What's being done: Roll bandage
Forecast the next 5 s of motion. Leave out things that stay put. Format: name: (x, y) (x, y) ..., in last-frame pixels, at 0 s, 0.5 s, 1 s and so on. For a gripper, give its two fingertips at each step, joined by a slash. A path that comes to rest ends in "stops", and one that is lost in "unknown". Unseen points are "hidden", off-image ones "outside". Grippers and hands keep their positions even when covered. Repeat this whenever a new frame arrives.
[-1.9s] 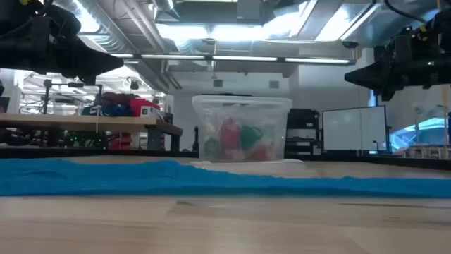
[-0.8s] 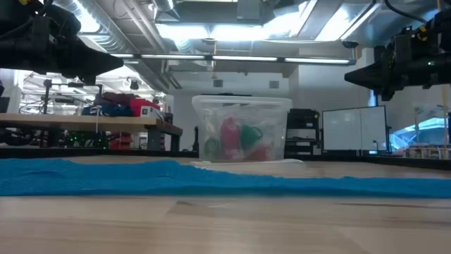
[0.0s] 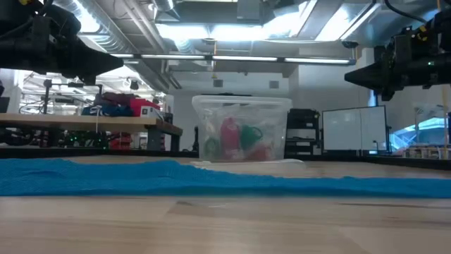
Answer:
robot's left gripper: (123, 67)/(123, 67) (123, 67)/(123, 67) (123, 64)/(123, 63) (127, 6)/(127, 5) outside (347, 56)/(348, 55) (330, 176)/(332, 176) (262, 184)/(263, 185) (282, 89)/(283, 89) (318, 69)/(318, 69) (330, 74)/(330, 73)
robot's right gripper: (344, 79)/(344, 80) (344, 79)/(344, 80) (344, 79)/(344, 80) (345, 68)/(345, 70) (349, 57)/(349, 60) (360, 47)/(359, 49) (364, 45)/(362, 47) (362, 49)/(361, 52) (361, 29)/(360, 29) (385, 4)/(385, 5) (389, 0)/(389, 1)

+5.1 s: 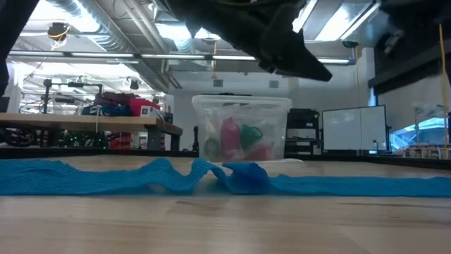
blue bandage: (218, 180) (218, 180) (218, 180) (218, 180) (218, 180) (228, 179) (239, 178) (257, 171) (263, 166) (220, 167) (189, 169)
robot's left gripper: (327, 78)/(327, 78) (309, 99)/(309, 99) (308, 99)/(309, 99) (305, 102)/(305, 103) (306, 102)/(306, 102) (306, 101)/(307, 101) (298, 77)/(299, 77) (270, 45)/(270, 45) (237, 68)/(237, 68) (201, 77)/(199, 73) (177, 99)/(174, 97)
robot's right gripper: (379, 10)/(379, 10) (409, 58)/(409, 59) outside outside outside outside outside (444, 98)/(437, 100) (422, 103)/(414, 107) (317, 104)/(320, 110) (238, 129)/(245, 136)

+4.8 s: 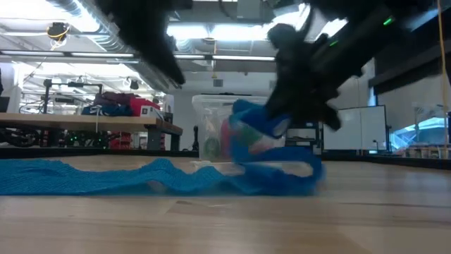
blue bandage: (194, 168) (181, 171) (169, 174) (163, 176) (163, 176) (162, 175) (154, 173) (154, 174) (151, 174) (151, 174) (126, 167)
clear plastic bag: (248, 168) (252, 168) (255, 168) (256, 168) (256, 168) (254, 168) (240, 168) (238, 168) (234, 168) (230, 168) (225, 168)
robot's left gripper: (180, 87)/(177, 84) (197, 92)/(197, 88) (226, 95)/(232, 90) (248, 111)/(260, 109) (235, 130)/(247, 129) (196, 149)/(206, 153) (198, 116)/(208, 116) (215, 145)/(226, 147) (202, 138)/(211, 141) (197, 143)/(206, 146) (197, 151)/(207, 155)
robot's right gripper: (255, 123)/(261, 130) (228, 134)/(242, 149) (261, 98)/(261, 111) (294, 129)/(285, 132) (262, 151)/(255, 146) (248, 158)/(243, 154) (225, 152)/(225, 148) (242, 153)/(241, 147) (225, 158)/(224, 160) (206, 161)/(210, 165) (208, 162)/(210, 166)

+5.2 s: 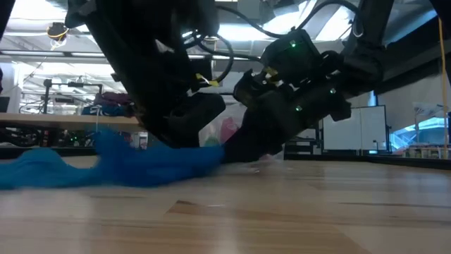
blue bandage: (116, 164) (112, 161) (110, 159) (109, 159) (108, 160) (107, 162) (109, 161) (113, 160) (128, 148) (127, 116) (104, 76)
clear plastic bag: (223, 168) (227, 168) (229, 168) (229, 168) (228, 168) (227, 168) (228, 168) (230, 167) (236, 168) (241, 169) (241, 169)
robot's left gripper: (187, 152)/(196, 156) (189, 143)/(196, 149) (192, 141)/(196, 149) (199, 141)/(201, 150) (195, 139)/(196, 149) (192, 146)/(192, 156) (200, 144)/(202, 154) (202, 148)/(202, 148) (206, 121)/(206, 121) (199, 11)/(199, 11) outside
robot's right gripper: (209, 161)/(209, 166) (219, 146)/(214, 153) (243, 131)/(241, 135) (231, 150)/(230, 158) (231, 150)/(230, 158) (229, 146)/(228, 155) (229, 145)/(227, 154) (230, 145)/(226, 154) (250, 112)/(245, 120) (264, 44)/(261, 58) (289, 17)/(278, 32)

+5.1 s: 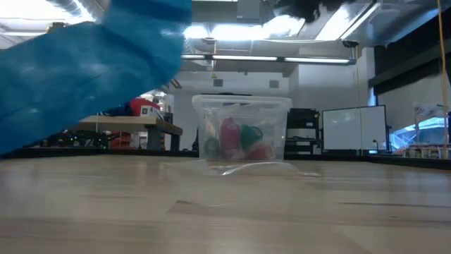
blue bandage: (99, 68) (163, 87) (169, 91) (195, 96) (206, 91) (196, 85) (182, 73) (187, 70) (201, 92) (209, 98) (203, 106)
robot's right gripper: outside/(279, 11) outside (215, 9)/(216, 13) (255, 53)/(255, 53) (263, 29)/(261, 33) (265, 48)/(258, 59) (225, 60)/(222, 72) (210, 31)/(208, 39) (230, 78)/(230, 79) (248, 58)/(245, 63) (283, 1)/(273, 14)

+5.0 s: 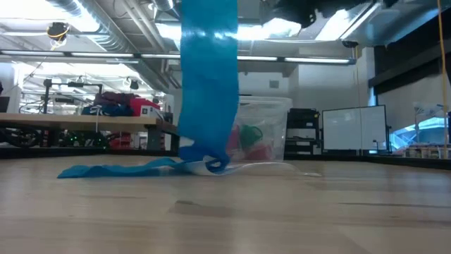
blue bandage: (203, 106) (204, 106) (214, 106) (225, 104) (236, 103) (246, 109) (263, 118) (288, 132) (235, 142) (238, 130) (237, 127)
robot's right gripper: (283, 1)/(273, 14) (249, 11)/(245, 22) (239, 16)/(231, 28) (231, 22)/(227, 28) outside outside outside outside/(347, 23) outside/(285, 4) outside/(272, 6) outside

